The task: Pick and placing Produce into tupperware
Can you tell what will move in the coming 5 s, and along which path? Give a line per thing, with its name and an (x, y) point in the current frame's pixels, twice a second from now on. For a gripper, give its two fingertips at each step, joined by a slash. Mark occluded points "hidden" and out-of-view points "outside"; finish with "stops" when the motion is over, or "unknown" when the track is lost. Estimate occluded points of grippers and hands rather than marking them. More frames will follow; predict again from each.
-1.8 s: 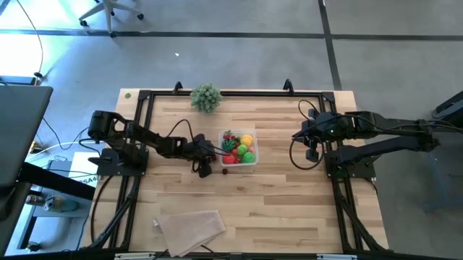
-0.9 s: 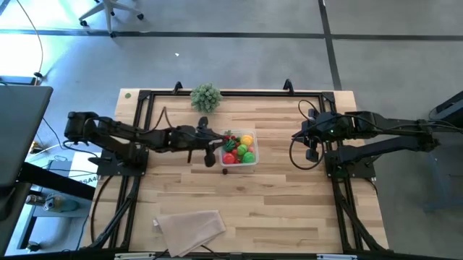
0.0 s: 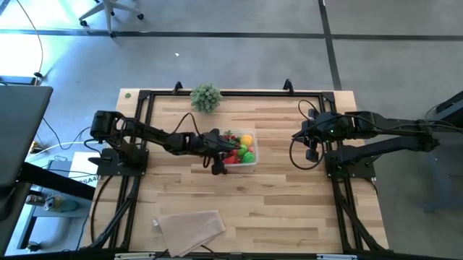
robot's left gripper: (232, 152)/(233, 156) (231, 153)/(232, 156) (232, 150)/(233, 156) (228, 146)/(229, 151) (211, 153)/(212, 157) (214, 157)/(215, 161) (218, 160)/(218, 163) (220, 160)/(220, 164) (221, 159)/(221, 164) (223, 156)/(224, 163) (225, 158)/(225, 165)

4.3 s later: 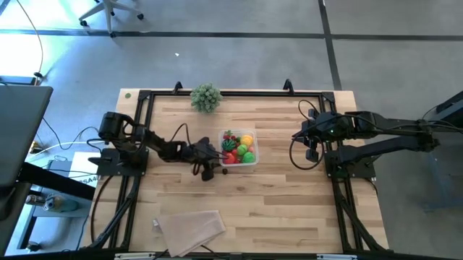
robot's left gripper: (221, 157)/(222, 164) (224, 157)/(225, 165) (224, 158)/(225, 165) (224, 160)/(225, 165) (224, 161)/(224, 163) (224, 161)/(224, 163) (218, 160)/(219, 162) (218, 152)/(218, 154) (225, 141)/(225, 144) (233, 148)/(233, 151) (233, 152)/(233, 155)

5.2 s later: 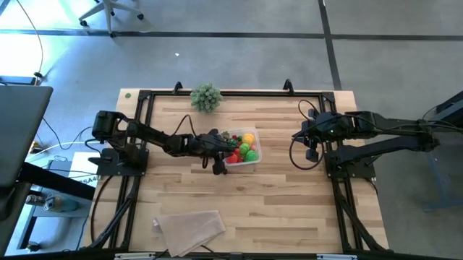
robot's left gripper: (233, 152)/(233, 154) (231, 150)/(233, 155) (232, 146)/(233, 152) (216, 151)/(218, 157) (212, 166)/(213, 172) (216, 168)/(217, 173) (216, 168)/(218, 175) (220, 164)/(222, 173) (222, 167)/(224, 176) (222, 170)/(224, 178) (224, 173)/(226, 181)

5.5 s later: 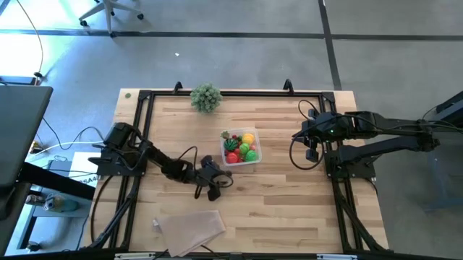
robot's left gripper: (225, 174)/(228, 182) (226, 168)/(228, 176) (228, 169)/(229, 178) (229, 171)/(229, 180) (230, 173)/(229, 181) (229, 174)/(229, 180) (229, 175)/(229, 179) (230, 175)/(230, 180) (232, 175)/(232, 180) (235, 164)/(236, 169) (234, 148)/(235, 152)

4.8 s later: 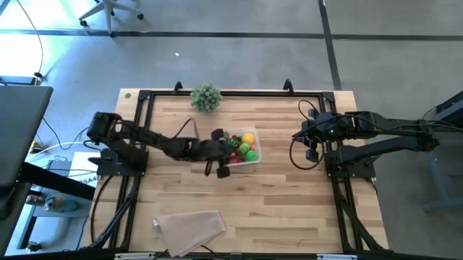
robot's left gripper: (238, 151)/(239, 156) (232, 150)/(233, 155) (231, 150)/(232, 155) (231, 149)/(232, 157) (232, 147)/(233, 155) (228, 137)/(229, 146) (214, 129)/(215, 134) (192, 135)/(192, 136) (164, 139)/(164, 139) (158, 134)/(158, 135) (168, 132)/(168, 132)

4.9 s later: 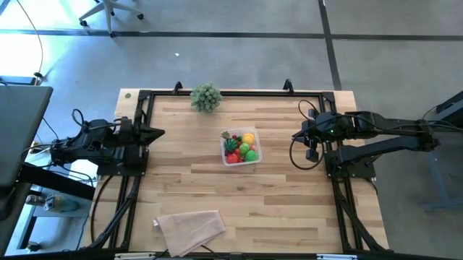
robot's left gripper: (165, 132)/(165, 132) (177, 139)/(177, 139) (181, 144)/(181, 144) stops
robot's right gripper: (292, 139)/(292, 137) (292, 139)/(292, 137) (292, 139)/(292, 137) (292, 139)/(292, 137) (292, 138)/(292, 136) (291, 138)/(291, 136) (284, 131)/(285, 129) (306, 120)/(306, 118) (320, 129)/(319, 127) (296, 147)/(296, 146) (289, 148)/(289, 147)

